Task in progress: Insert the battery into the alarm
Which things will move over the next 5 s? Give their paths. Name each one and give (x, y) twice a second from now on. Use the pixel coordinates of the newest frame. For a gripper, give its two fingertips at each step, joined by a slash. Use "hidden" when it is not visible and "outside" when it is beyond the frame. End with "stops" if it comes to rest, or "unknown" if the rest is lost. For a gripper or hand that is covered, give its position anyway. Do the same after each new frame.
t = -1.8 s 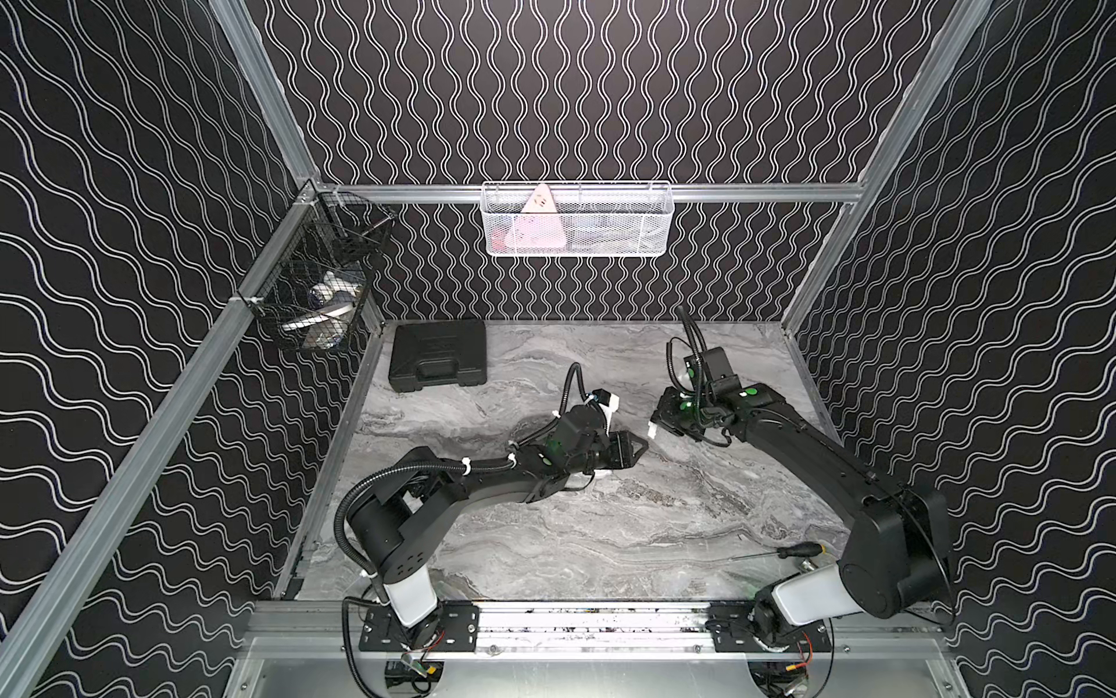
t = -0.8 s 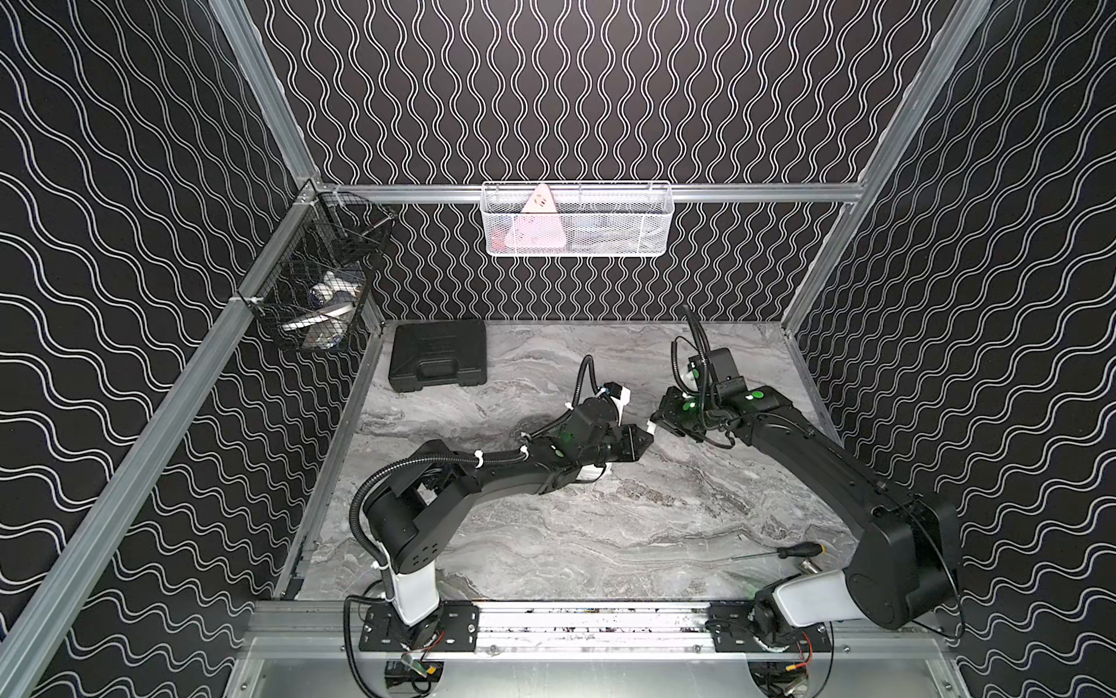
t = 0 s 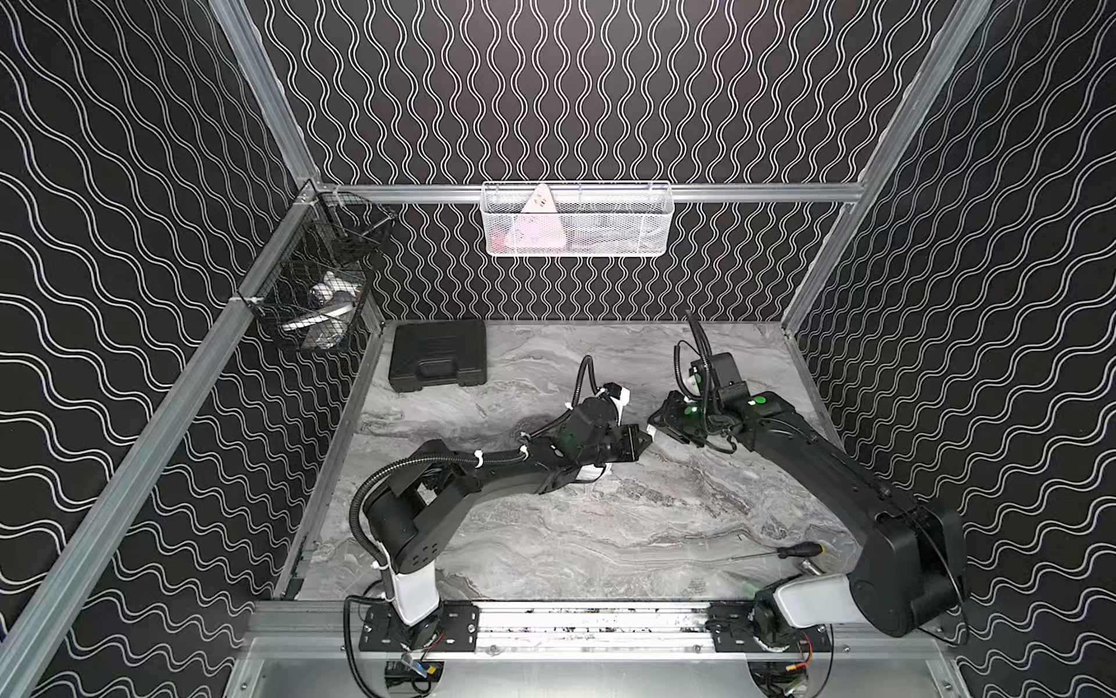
small white battery cover: (649, 431) (639, 411) (633, 398) (636, 390) (629, 384) (628, 384) (628, 384) (628, 384) (639, 374) (644, 375) (627, 412)
robot's left gripper: (651, 440)/(652, 440) (632, 422)/(633, 422) (626, 403)/(627, 404) (623, 393)/(624, 394) (619, 391)/(620, 391) (619, 390)/(620, 391) (619, 391)/(620, 391) (616, 389)/(622, 394) (613, 397)/(633, 415) (559, 414)/(601, 438) (525, 408)/(563, 409)
robot's right gripper: (649, 419)/(656, 425) (678, 388)/(694, 401) (666, 380)/(677, 394) (658, 364)/(665, 373) (645, 366)/(650, 372) (638, 378)/(640, 380) (637, 376)/(639, 378) (638, 377)/(638, 377) (642, 365)/(642, 366) (659, 361)/(660, 362) (634, 404)/(635, 404)

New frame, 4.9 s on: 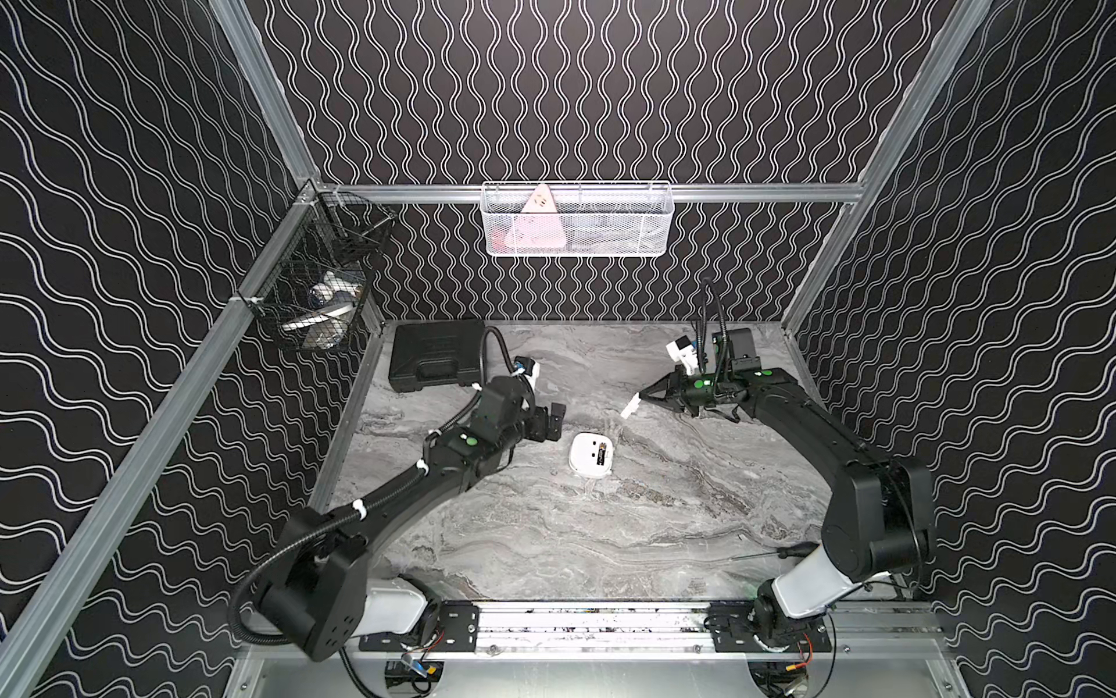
small white battery cover: (631, 405) (616, 431) (606, 438) (604, 445) stops
robot's left gripper: (523, 400)/(564, 408) (541, 434)/(575, 430) (551, 452)/(577, 448) (558, 454)/(580, 450) stops
robot's right gripper: (640, 395)/(640, 396) (620, 419)/(621, 420) (605, 426)/(605, 427) (607, 435)/(607, 435) stops

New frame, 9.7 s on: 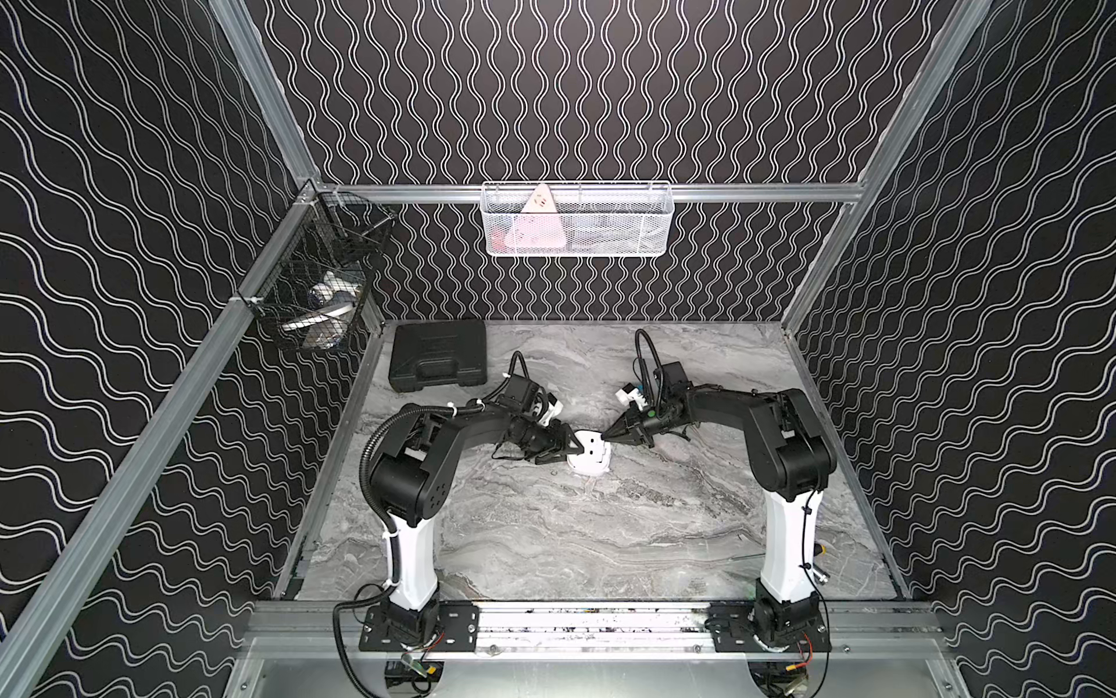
robot's left gripper: (566, 459)/(583, 452) (566, 459)/(583, 452) (567, 459)/(583, 452) (567, 459)/(583, 452) (567, 459)/(583, 452) (567, 459)/(583, 452) (559, 456)/(586, 446) (562, 453)/(595, 445) (570, 453)/(603, 445) stops

